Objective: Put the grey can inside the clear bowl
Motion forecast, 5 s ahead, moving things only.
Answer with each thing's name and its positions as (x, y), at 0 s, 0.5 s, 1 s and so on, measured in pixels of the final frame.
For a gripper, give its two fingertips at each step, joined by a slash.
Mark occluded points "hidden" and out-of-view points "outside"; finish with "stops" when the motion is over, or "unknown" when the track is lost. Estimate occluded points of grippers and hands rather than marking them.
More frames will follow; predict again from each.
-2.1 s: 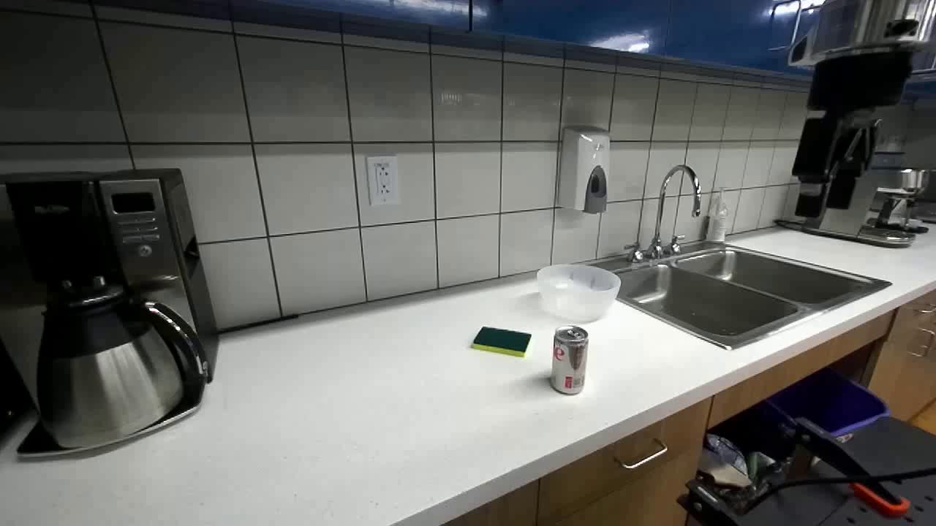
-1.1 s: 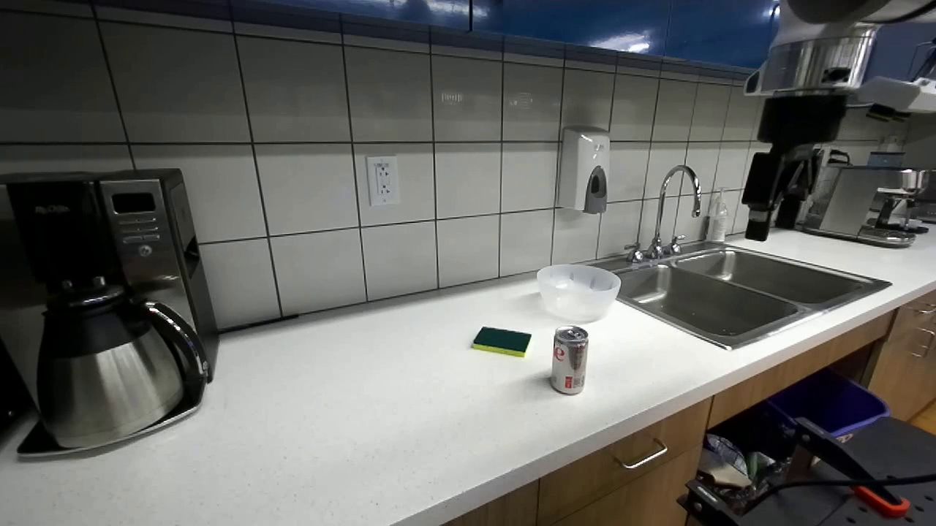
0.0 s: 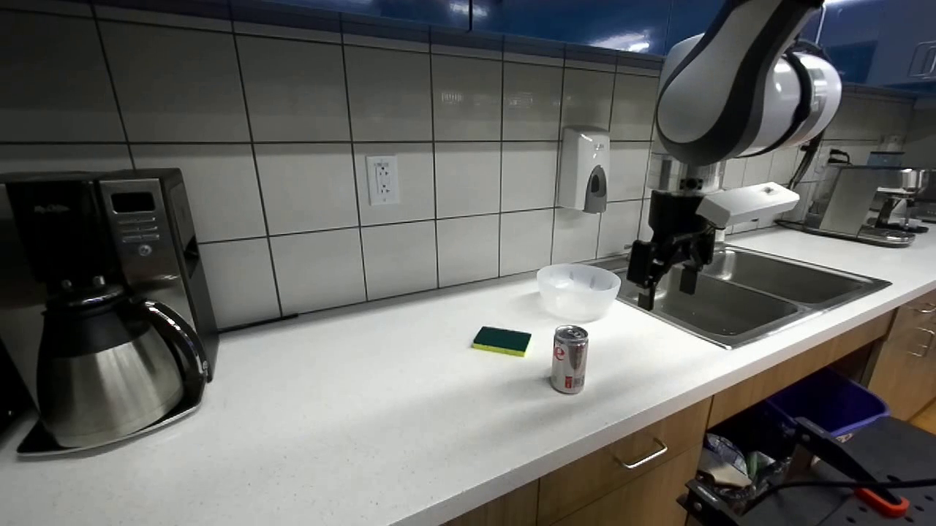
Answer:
grey soda can: (569, 359) (569, 359) (569, 359) (569, 359) (569, 359) (571, 359) (573, 352) (586, 328) (608, 292) (630, 257) (632, 253)
gripper: (683, 293)/(648, 309) (639, 304)/(600, 319) (606, 314)/(564, 328) (592, 331)/(551, 346) (589, 337)/(548, 352) (593, 344)/(557, 358) (588, 348)/(560, 358) (600, 307)/(572, 314) (632, 260)/(604, 265) (649, 244)/(621, 248) (653, 245)/(627, 249)

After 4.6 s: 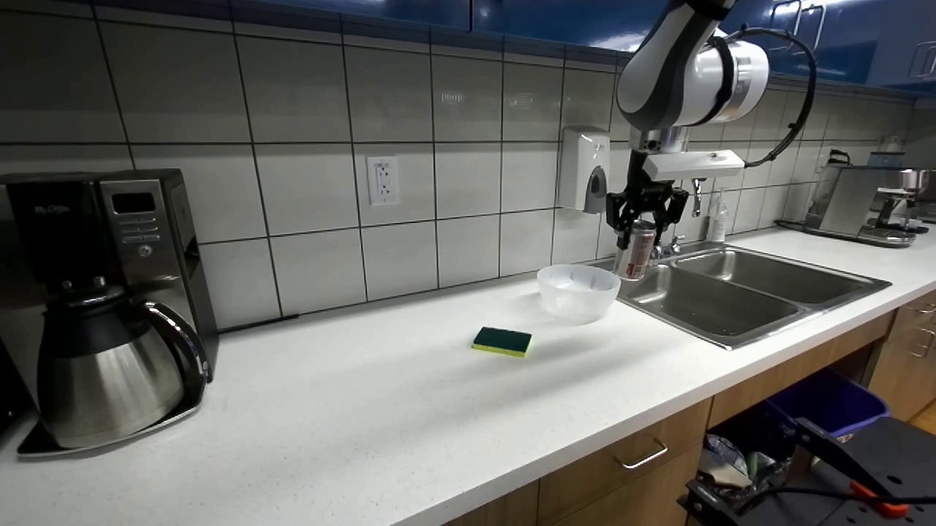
grey soda can: (635, 250) (631, 254) (624, 258) (611, 262) (599, 272) (587, 283) (586, 286) stops
gripper: (652, 244)/(624, 248) (652, 245)/(625, 250) (640, 255)/(615, 260) (626, 257)/(602, 263) (614, 263)/(591, 269) (600, 276)/(578, 282) (600, 281)/(577, 285) (602, 282)/(578, 286) (606, 272)/(573, 278) (618, 256)/(583, 261) (632, 254)/(595, 258)

